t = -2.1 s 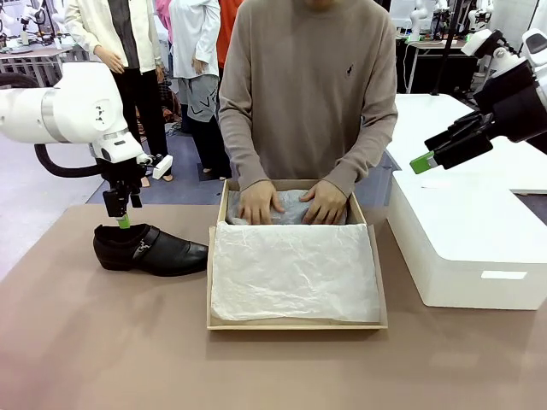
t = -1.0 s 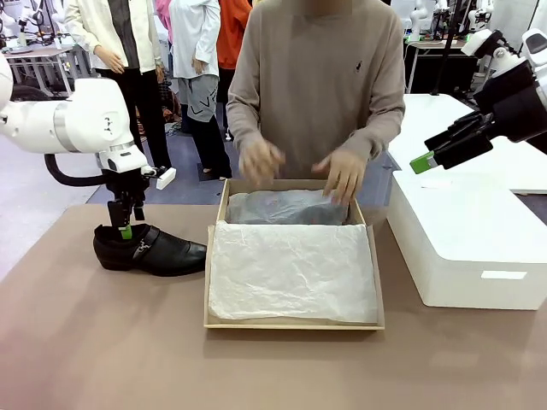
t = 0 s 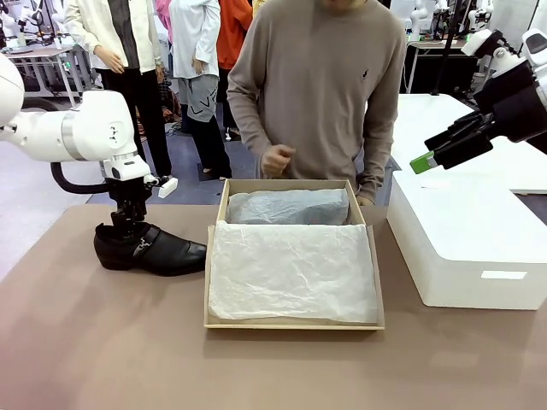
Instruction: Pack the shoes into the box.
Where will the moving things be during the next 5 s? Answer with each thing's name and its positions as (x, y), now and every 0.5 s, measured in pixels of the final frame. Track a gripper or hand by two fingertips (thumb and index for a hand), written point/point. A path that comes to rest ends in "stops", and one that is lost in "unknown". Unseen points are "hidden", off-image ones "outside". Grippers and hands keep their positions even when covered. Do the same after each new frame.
black leather shoe: (148, 251) (149, 246) (149, 246) (141, 228) (131, 201) (133, 187) (143, 181) (153, 175) (166, 177) (181, 180) (198, 180)
robot's left gripper: (131, 246)/(142, 233) (133, 244)/(138, 239) (134, 241)/(135, 240) (123, 221)/(123, 220) (102, 200)/(102, 200) (107, 188)/(106, 188) (108, 191)/(108, 191) (131, 182)/(130, 182) (170, 173)/(168, 173) (176, 183)/(174, 183) (176, 185)/(174, 185)

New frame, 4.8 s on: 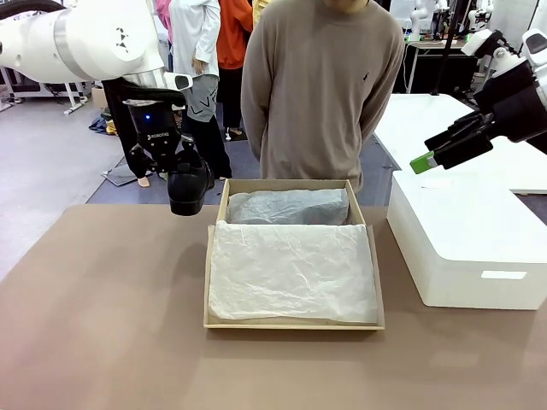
black leather shoe: (190, 182) (211, 178) (232, 175) (250, 172) (251, 173) (262, 171) (275, 172) (290, 175) (290, 176) (293, 179) (295, 187)
robot's left gripper: (176, 184)/(174, 185) (179, 186)/(178, 186) (221, 180)/(219, 181) (253, 176)/(251, 177) (253, 177)/(252, 178) (266, 175)/(265, 176) (291, 178)/(290, 179) (307, 181)/(307, 182) (307, 183)/(307, 184) (312, 186)/(312, 187) (317, 194)/(316, 195)

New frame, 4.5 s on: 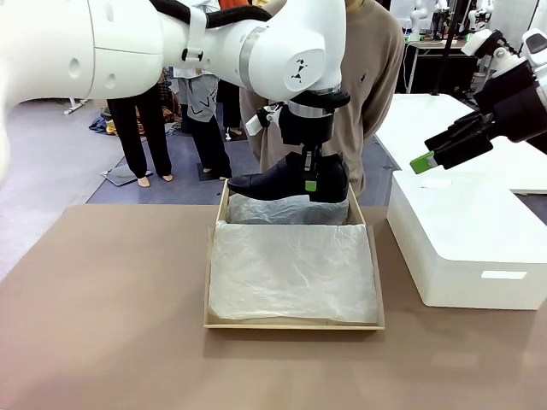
black leather shoe: (293, 179) (295, 187) (297, 194) (298, 206) (298, 221) (298, 230) stops
white tissue paper sheet: (292, 272) (292, 272) (292, 272) (293, 269) (294, 264) stops
robot's left gripper: (312, 186)/(312, 187) (317, 194)/(316, 195) (319, 200)/(319, 201) (320, 204)/(320, 205) (322, 207)/(322, 210) (322, 191)/(320, 204) (319, 166)/(316, 187) (321, 171)/(317, 193) (321, 171)/(317, 193) (301, 170)/(281, 186) (266, 154)/(226, 157)

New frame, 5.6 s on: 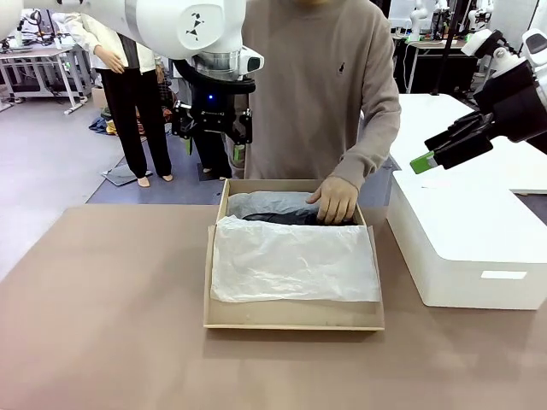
white tissue paper sheet: (294, 261) (294, 261) (294, 260) (295, 260) (295, 260) (296, 227) (295, 201) (290, 205) (290, 207) stops
hand on the left: outside outside outside outside outside outside (262, 158)/(254, 171) (283, 155)/(272, 164) (272, 181)/(258, 187) (268, 180)/(253, 184) (297, 107)/(290, 117)
hand on the right: (307, 202)/(320, 220) (311, 214)/(320, 222) (308, 212)/(318, 220) (305, 210)/(316, 218) (302, 208)/(314, 216) (301, 195)/(310, 199) (299, 185)/(305, 187) (295, 183)/(294, 192) (297, 177)/(302, 193) (310, 161)/(321, 180) (336, 137)/(345, 147)
robot's left gripper: (234, 157)/(192, 151) (239, 157)/(197, 153) (222, 160)/(181, 151) (182, 158)/(156, 138) (166, 166)/(159, 154) (152, 173)/(151, 172) (169, 164)/(169, 164) (170, 164)/(170, 164) (170, 164)/(170, 164) (174, 162)/(174, 162) (164, 162)/(164, 162)

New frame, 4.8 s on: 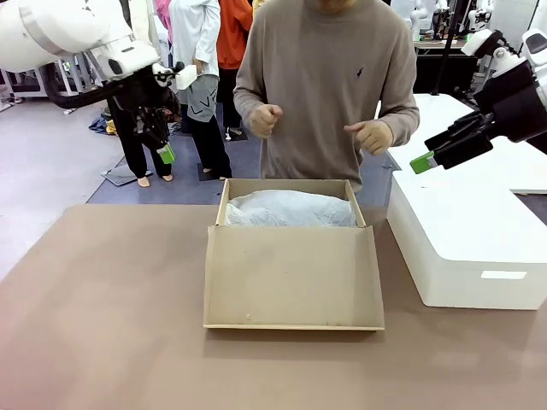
hand on the left: (281, 112)/(274, 120) (313, 102)/(305, 113) outside outside outside outside outside outside outside outside outside
hand on the right: (344, 128)/(356, 139) (328, 146)/(334, 155) outside outside outside outside outside outside outside outside outside
robot's left gripper: (171, 160)/(171, 160) (157, 163)/(157, 163) (161, 163)/(161, 163) (169, 186)/(169, 186) (177, 212)/(177, 212) (179, 217)/(179, 217) (180, 219)/(180, 219) (189, 235)/(189, 235) (196, 245)/(196, 245) (205, 254)/(205, 254) (210, 260)/(210, 260)

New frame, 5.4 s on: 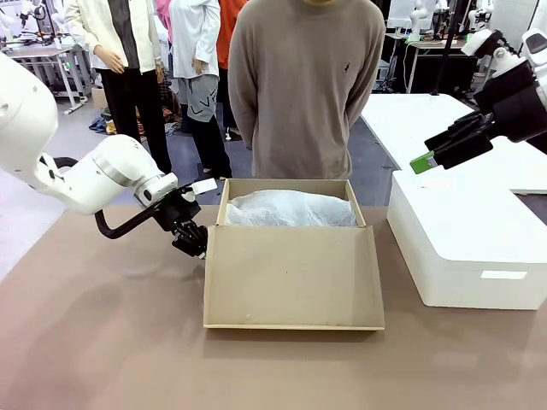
cardboard shoebox with hinged lid: (293, 255) (293, 255) (298, 255) (303, 250) (307, 239) (310, 222) (306, 204) (296, 207) (296, 214) (296, 222) (296, 222)
robot's left gripper: (216, 264)/(216, 264) (221, 268)/(221, 268) (224, 269)/(224, 269) (229, 263)/(229, 263) (232, 254)/(232, 254) (233, 239)/(233, 239) (234, 218)/(234, 218) (237, 207)/(237, 207) (230, 200)/(230, 200) stops

